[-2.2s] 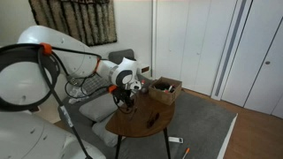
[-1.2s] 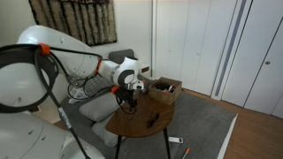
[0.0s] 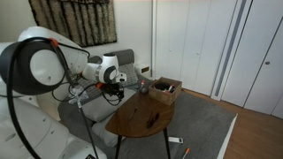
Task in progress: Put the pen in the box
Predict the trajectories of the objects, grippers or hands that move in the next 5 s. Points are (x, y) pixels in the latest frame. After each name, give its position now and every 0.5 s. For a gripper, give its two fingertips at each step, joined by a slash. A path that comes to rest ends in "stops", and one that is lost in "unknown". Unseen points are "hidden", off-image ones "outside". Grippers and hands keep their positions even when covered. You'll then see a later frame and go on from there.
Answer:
gripper: (120, 101)/(112, 96) (117, 96)/(109, 92) (119, 98)/(111, 94) (141, 115)/(132, 109) (146, 116)/(137, 109) (144, 114)/(135, 108) (142, 113)/(134, 108) (137, 109)/(131, 106) (136, 108)/(129, 105) (138, 108)/(131, 104) (137, 110)/(131, 107)

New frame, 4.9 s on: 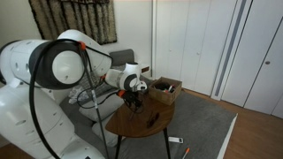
dark grey pen: (133, 114) (133, 114) (132, 114) (132, 114) (132, 114) (133, 113) (138, 106) (143, 100) (153, 90) (165, 86) (168, 86)
gripper: (137, 110)/(131, 107) (137, 112)/(131, 109) (134, 111)/(134, 111) (136, 112)/(132, 111) (137, 114)/(130, 111) (135, 113)/(133, 112) (139, 107)/(137, 107) (146, 100)/(145, 99) (155, 88)/(154, 87) (168, 84)/(167, 83) (171, 82)/(170, 81)

